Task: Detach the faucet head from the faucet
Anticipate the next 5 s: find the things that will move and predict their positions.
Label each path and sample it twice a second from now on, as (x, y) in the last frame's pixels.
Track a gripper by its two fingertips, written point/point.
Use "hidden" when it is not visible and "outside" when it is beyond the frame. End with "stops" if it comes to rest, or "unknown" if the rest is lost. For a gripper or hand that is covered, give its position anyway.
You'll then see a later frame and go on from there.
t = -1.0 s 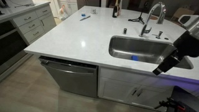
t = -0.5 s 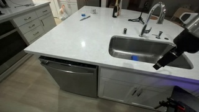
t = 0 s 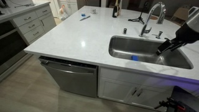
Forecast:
gripper: (169, 50)/(157, 54) (178, 48)/(163, 49) (188, 41)/(172, 41) (193, 35)/(176, 35) (180, 31)/(166, 32) (172, 25)/(159, 26) (165, 22)/(153, 24) (163, 20)/(152, 21) (162, 18)/(151, 19) (160, 19)/(155, 19) (157, 19)/(155, 19)

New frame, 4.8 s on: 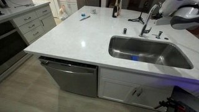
chrome faucet head: (160, 16) (156, 22) (152, 29) (150, 36) (149, 43) hidden hidden hidden hidden (146, 31) (146, 32)
gripper: (158, 19)/(155, 19) (154, 21)/(154, 21) (149, 34)/(149, 34) (148, 46)/(148, 46) (149, 48)/(149, 48) (151, 43)/(151, 43) (154, 43)/(148, 45) (156, 46)/(146, 50) (154, 45)/(144, 48) (160, 42)/(149, 45) (168, 42)/(156, 45)

